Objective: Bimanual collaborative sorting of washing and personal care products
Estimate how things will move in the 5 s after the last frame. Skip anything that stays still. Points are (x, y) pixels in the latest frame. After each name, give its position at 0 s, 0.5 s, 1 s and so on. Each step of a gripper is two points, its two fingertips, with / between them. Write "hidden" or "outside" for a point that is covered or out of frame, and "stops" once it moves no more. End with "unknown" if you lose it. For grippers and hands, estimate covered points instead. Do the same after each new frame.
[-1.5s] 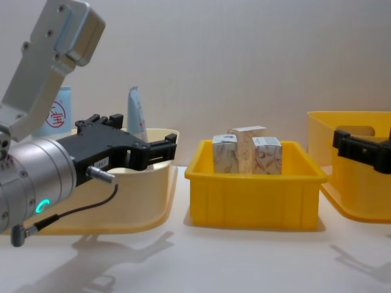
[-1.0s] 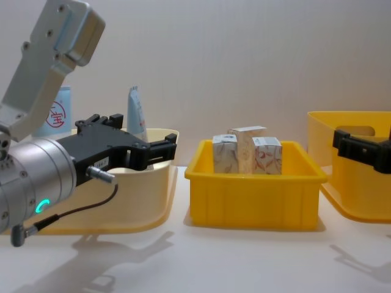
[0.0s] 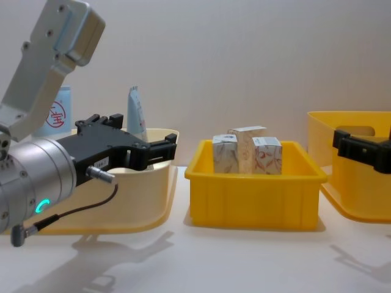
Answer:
white box with red pattern: (267, 173) (267, 173) (267, 173) (267, 173) (267, 173) (267, 173) (267, 173) (267, 173) (267, 173) (268, 173) (273, 167)
white box with grey pattern: (226, 170) (226, 170) (226, 170) (226, 170) (226, 170) (226, 170) (226, 170) (226, 170) (228, 170) (231, 170) (235, 170)
right gripper: (337, 139)/(390, 132) (331, 132)/(386, 124) (325, 125)/(381, 116) (299, 127)/(353, 118) (277, 140)/(327, 131) (260, 146)/(305, 139) (244, 154)/(285, 148) (232, 160)/(274, 153) (230, 163)/(268, 156) (238, 163)/(266, 158) (249, 157)/(273, 152)

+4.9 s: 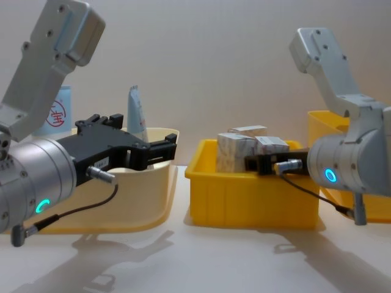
white box with red pattern: (271, 173) (279, 142) (288, 111) (296, 79) (343, 47) (390, 15) (389, 77) (363, 140) hidden hidden hidden
tall yellow basket with handle holes: (374, 165) (374, 165) (374, 165) (374, 165) (374, 165) (374, 165) (374, 165) (372, 165) (365, 165) stops
right gripper: (247, 164)/(271, 159) (257, 132)/(281, 127) (267, 100)/(291, 96) (277, 68)/(302, 65) outside outside (386, 72)/(390, 70) (348, 123)/(370, 119) (323, 136)/(345, 132) (321, 137)/(346, 133) (337, 97)/(368, 94)

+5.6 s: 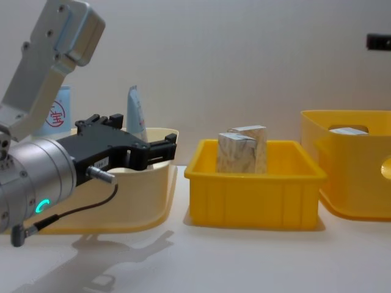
blue and white cleanser tube: (138, 140) (138, 140) (138, 140) (138, 140) (139, 140) (140, 140) (142, 140) (148, 140) stops
left gripper: (117, 121)/(172, 145) (103, 104)/(159, 127) (95, 86)/(151, 106) (112, 85)/(165, 103) (128, 92)/(179, 108) (133, 91)/(181, 106) (139, 92)/(178, 104) (152, 97)/(167, 102) (157, 99)/(163, 101) stops

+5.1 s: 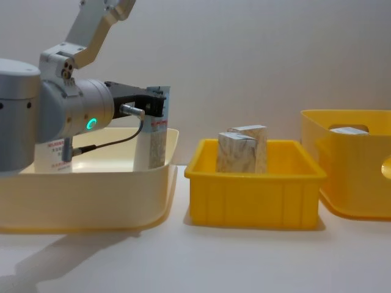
blue and white cleanser tube: (151, 140) (150, 139) (141, 126) (139, 85) (144, 31) (176, 13) (215, 4) (263, 0) (318, 2) (347, 9) (333, 20)
left gripper: (158, 99)/(163, 101) (158, 98)/(163, 100) (149, 82)/(154, 85) outside outside outside outside outside outside outside outside

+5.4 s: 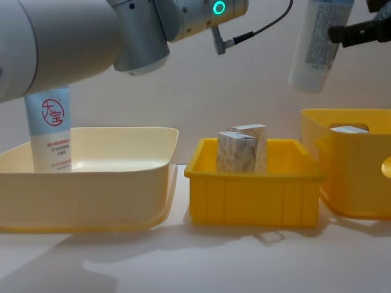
blue and white cleanser tube: (321, 29) (321, 30) (320, 31) (319, 32) (318, 34) (316, 37) (314, 37) (312, 37) (312, 37) (327, 28) (378, 17)
right gripper: (331, 35)/(369, 5) (325, 34)/(364, 11) (316, 33)/(356, 17) (307, 32)/(347, 21) (297, 29)/(335, 18) (286, 26)/(322, 16) (284, 25)/(313, 18) (285, 24)/(302, 20) (287, 24)/(301, 21) (303, 17)/(316, 14) (358, 5)/(371, 3)

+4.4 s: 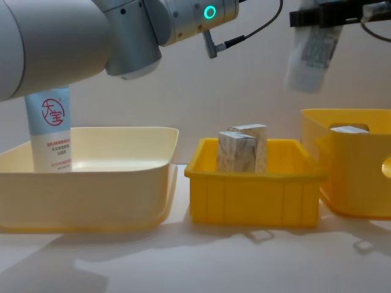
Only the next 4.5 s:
blue and white cleanser tube: (316, 30) (368, 19) (390, 37) hidden (389, 103) (388, 136) (387, 140) (390, 115) hidden hidden
right gripper: (291, 19)/(305, 16) (347, 7)/(360, 5) (389, 12)/(390, 10) outside (373, 101)/(385, 98) (359, 109)/(383, 105) (356, 111)/(384, 106) (369, 78)/(390, 74) outside outside

